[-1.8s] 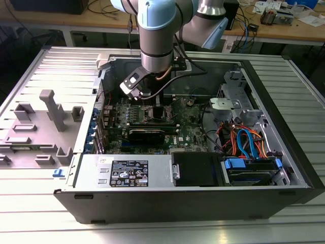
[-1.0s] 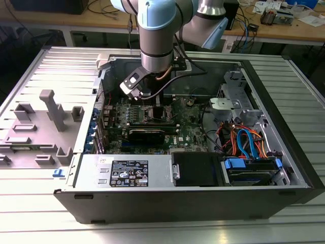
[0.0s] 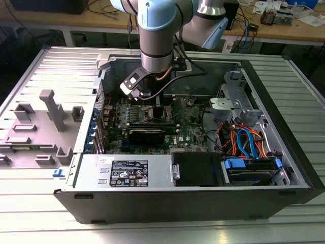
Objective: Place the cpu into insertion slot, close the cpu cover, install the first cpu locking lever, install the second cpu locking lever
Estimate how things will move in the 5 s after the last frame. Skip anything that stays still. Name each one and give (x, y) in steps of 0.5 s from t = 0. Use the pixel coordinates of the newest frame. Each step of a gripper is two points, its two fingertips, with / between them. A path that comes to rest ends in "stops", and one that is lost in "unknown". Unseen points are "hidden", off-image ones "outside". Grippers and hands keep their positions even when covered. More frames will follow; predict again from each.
gripper: (157, 119)/(156, 109) (157, 119)/(156, 109) (157, 119)/(156, 109) (157, 120)/(156, 107) (157, 120)/(156, 107) (157, 118)/(156, 106) (157, 112)/(157, 108) (157, 110)/(157, 110) stops

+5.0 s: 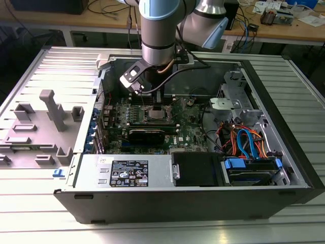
gripper: (157, 109)/(157, 109) (157, 108)/(157, 108) (157, 108)/(157, 108) (157, 108)/(157, 108) (157, 108)/(157, 107) (157, 107)/(157, 107) (159, 107)/(159, 107) (159, 105)/(159, 105) (160, 101)/(160, 101) (160, 98)/(160, 98) (160, 98)/(160, 98)

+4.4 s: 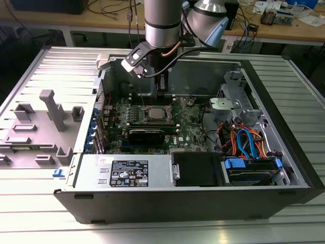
gripper: (160, 99)/(160, 99) (160, 98)/(160, 98) (160, 98)/(160, 98) (161, 98)/(161, 98) (162, 95)/(162, 95) (164, 94)/(164, 94) (169, 95)/(169, 94) (172, 95)/(172, 94) stops

